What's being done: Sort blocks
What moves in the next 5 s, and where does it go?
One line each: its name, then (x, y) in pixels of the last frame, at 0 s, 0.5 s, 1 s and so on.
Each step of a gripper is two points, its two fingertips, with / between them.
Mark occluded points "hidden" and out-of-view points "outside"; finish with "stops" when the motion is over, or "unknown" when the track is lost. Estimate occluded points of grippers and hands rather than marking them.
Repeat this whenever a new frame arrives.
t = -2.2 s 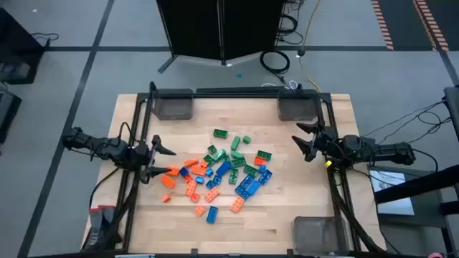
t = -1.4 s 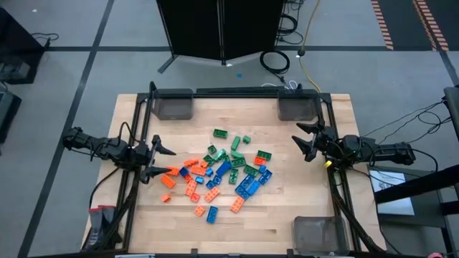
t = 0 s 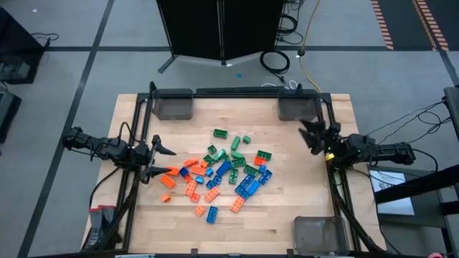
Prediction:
robot's left gripper: (176, 155)/(172, 170) (173, 149)/(168, 162) (165, 131)/(160, 141) (163, 123)/(162, 130) (164, 123)/(162, 130) (166, 125)/(165, 132) (166, 126)/(165, 132) (167, 127)/(166, 133) (168, 128)/(168, 133) stops
robot's right gripper: (299, 127)/(300, 119) (312, 119)/(305, 116) (310, 109)/(310, 93) (255, 139)/(262, 124) (250, 135)/(257, 123) (244, 137)/(252, 126) (244, 140)/(252, 129) (248, 140)/(249, 138) (274, 106)/(277, 104) (293, 96)/(296, 95) (283, 101)/(292, 98)

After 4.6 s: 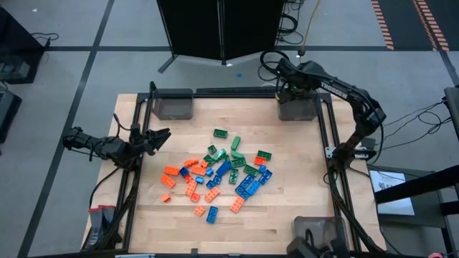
robot's right gripper: (293, 96)/(297, 94) (273, 102)/(281, 99) (224, 123)/(227, 115) (218, 135)/(222, 123) (222, 138)/(225, 127) (225, 134)/(227, 130) (246, 105)/(248, 100) (292, 100)/(296, 98) (295, 106)/(300, 105) (292, 109)/(303, 106) (274, 123)/(279, 116)

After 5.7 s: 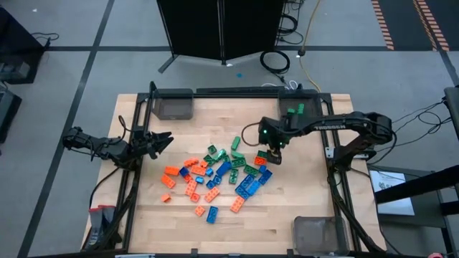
long green brick: (264, 156) (264, 156) (264, 154) (262, 155) (260, 151) hidden hidden (288, 102) stops
robot's right gripper: (268, 156)/(269, 146) (267, 158)/(269, 148) (267, 160)/(269, 150) (265, 157)/(265, 152) (265, 157)/(266, 152) (273, 123)/(277, 120) (294, 100)/(298, 99) (295, 104)/(299, 102) (288, 103)/(297, 100) (272, 105)/(278, 100) (268, 157)/(266, 146)

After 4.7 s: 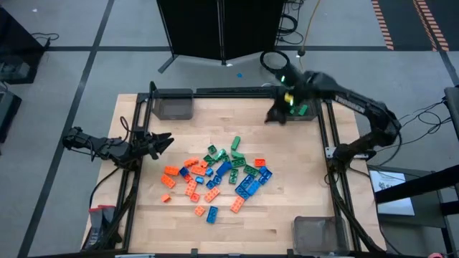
long blue brick: (265, 177) (265, 177) (265, 177) hidden hidden hidden hidden hidden (306, 235) stops
robot's right gripper: (263, 126)/(265, 119) (270, 170)/(268, 159) (267, 187)/(262, 176) (267, 185)/(262, 176) (263, 181)/(262, 176) (281, 187)/(282, 182) (303, 223)/(305, 218) (306, 237)/(308, 229) (301, 242)/(306, 229) (270, 194)/(270, 182) (265, 174)/(267, 164)

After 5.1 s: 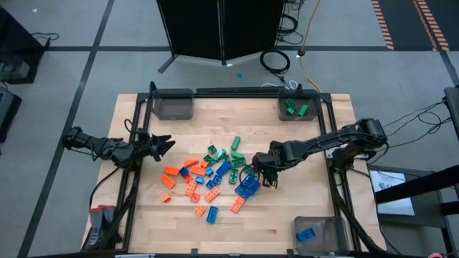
robot's right gripper: (266, 173)/(269, 163) (264, 169)/(268, 160) (265, 168)/(268, 160) (266, 168)/(268, 163) (269, 181)/(270, 176) (303, 222)/(305, 217) (326, 237)/(329, 232) (325, 235)/(332, 226) (304, 224)/(311, 214) (264, 181)/(266, 167) (259, 192)/(255, 180)

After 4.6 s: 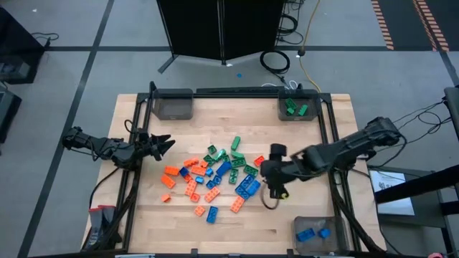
long blue brick: (247, 182) hidden hidden hidden hidden hidden hidden (245, 173) stops
robot's right gripper: (263, 181)/(264, 168) (260, 194)/(255, 183) (255, 195)/(250, 185) (255, 195)/(249, 185) (257, 194)/(251, 184) (249, 185)/(245, 175) (252, 194)/(250, 185) (259, 194)/(258, 184) (259, 187)/(259, 176) (262, 184)/(263, 175) (259, 185)/(260, 180)

